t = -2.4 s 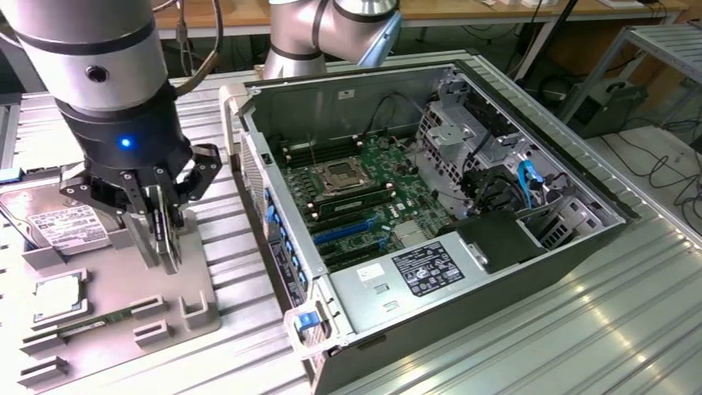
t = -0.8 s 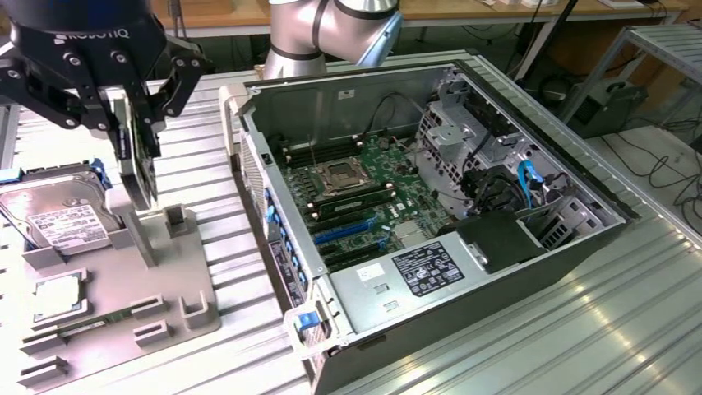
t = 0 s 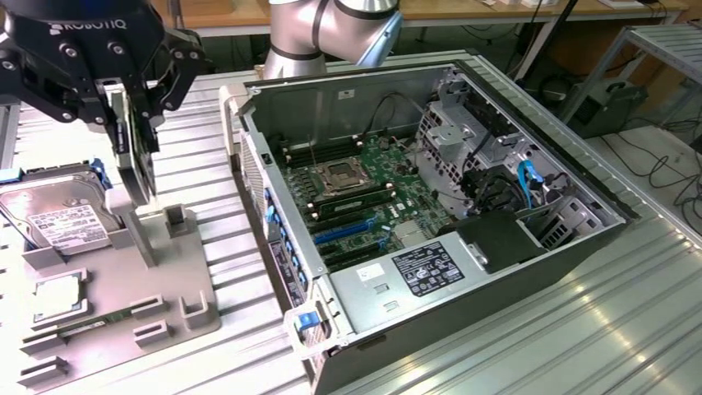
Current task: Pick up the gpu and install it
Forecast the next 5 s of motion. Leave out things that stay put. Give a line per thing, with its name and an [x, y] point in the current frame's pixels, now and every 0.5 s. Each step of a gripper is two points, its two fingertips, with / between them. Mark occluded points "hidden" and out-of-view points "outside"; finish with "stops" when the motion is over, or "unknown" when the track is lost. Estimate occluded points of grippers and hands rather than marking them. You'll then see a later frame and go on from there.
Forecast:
graphics card with black fan: [133, 146] [128, 132] [123, 119] [119, 106] [114, 92] [108, 79] [101, 66] [98, 59] [98, 57] [104, 56] [111, 56]
gripper: [151, 147]/[127, 150] [148, 137]/[124, 141] [144, 126]/[119, 130] [138, 109]/[111, 112] [133, 97]/[106, 99] [128, 83]/[100, 85] [124, 70]/[95, 72] [122, 65]/[92, 67] [123, 65]/[93, 67] [127, 64]/[97, 66] [133, 64]/[104, 66]

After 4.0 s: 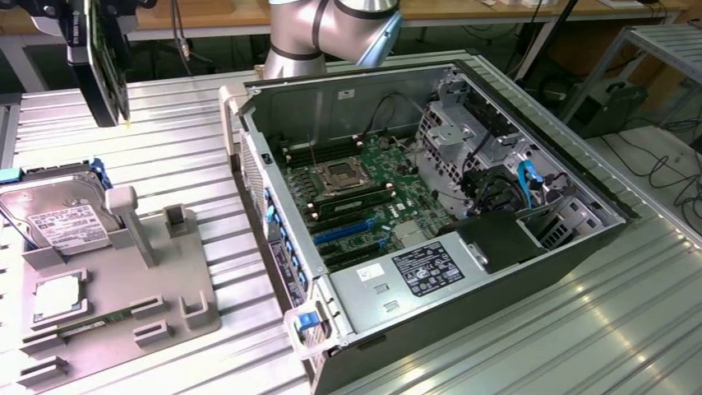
graphics card with black fan: [98, 57] [104, 56] [111, 56] [117, 55] [126, 54] [136, 53] [147, 52] [157, 51] [166, 51] [177, 50] [186, 49]
gripper: [123, 65]/[93, 67] [127, 64]/[97, 66] [133, 64]/[104, 66] [139, 63]/[110, 65] [148, 62]/[120, 64] [155, 62]/[127, 64] [164, 61]/[137, 63] [174, 60]/[147, 62] [182, 59]/[155, 61] [190, 58]/[164, 60] [199, 58]/[173, 59]

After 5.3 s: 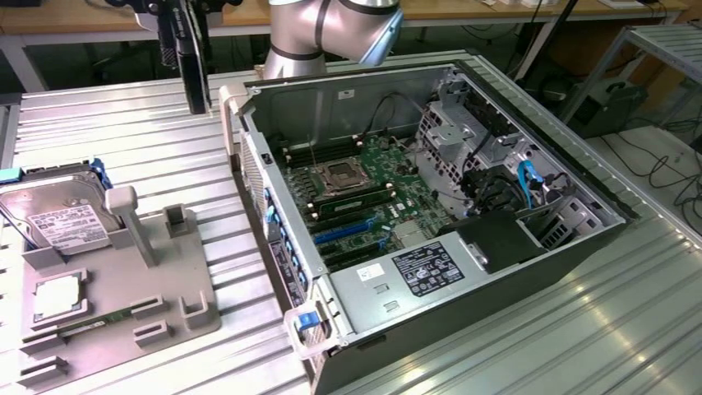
graphics card with black fan: [192, 48] [204, 48] [216, 47] [227, 46] [238, 46] [249, 45] [258, 44] [267, 43] [277, 42] [286, 42] [292, 44]
gripper: [204, 57]/[179, 59] [214, 56]/[189, 58] [225, 55]/[200, 57] [234, 54]/[209, 56] [243, 54]/[220, 55] [252, 53]/[229, 54] [262, 52]/[239, 54] [271, 51]/[249, 53] [280, 50]/[258, 52] [287, 50]/[265, 51] [293, 51]/[272, 53]

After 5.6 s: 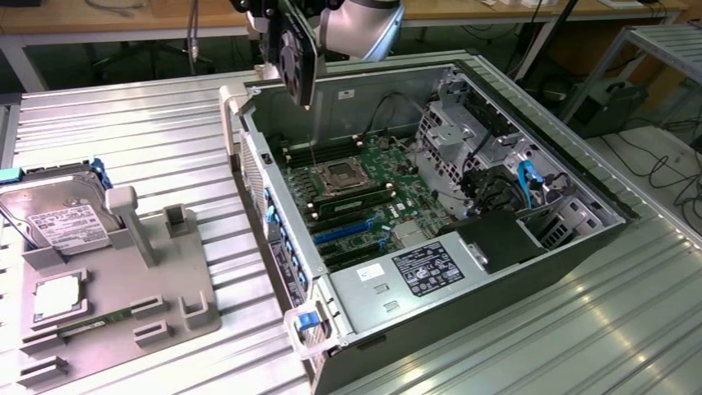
graphics card with black fan: [297, 48] [301, 53] [308, 54] [320, 53] [334, 52] [345, 51] [355, 50] [365, 50] [373, 49] [382, 49] [390, 48]
gripper: [296, 56]/[275, 58] [299, 61]/[279, 63] [307, 61]/[287, 63] [319, 60]/[300, 62] [331, 59]/[312, 61] [341, 58]/[322, 60] [350, 57]/[332, 59] [360, 56]/[343, 58] [369, 56]/[352, 57] [378, 55]/[361, 56] [386, 55]/[370, 56]

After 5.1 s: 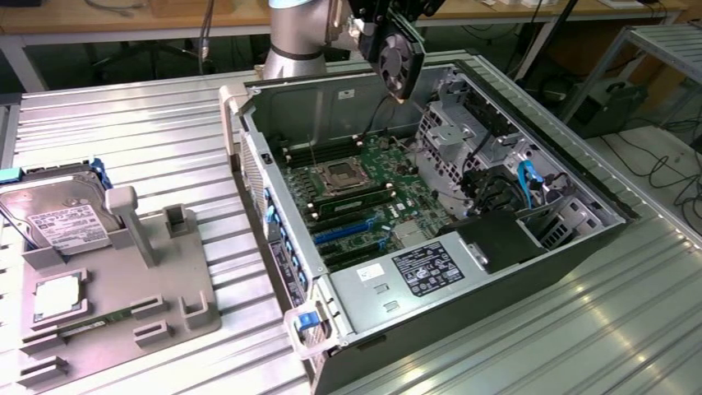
graphics card with black fan: [392, 48] [401, 48] [414, 47] [426, 46] [439, 46] [447, 46] stops
gripper: [388, 55]/[372, 56] [398, 54]/[382, 56] [410, 54]/[395, 56] [423, 54]/[408, 55] [438, 54]/[423, 55] [444, 54]/[430, 55] stops

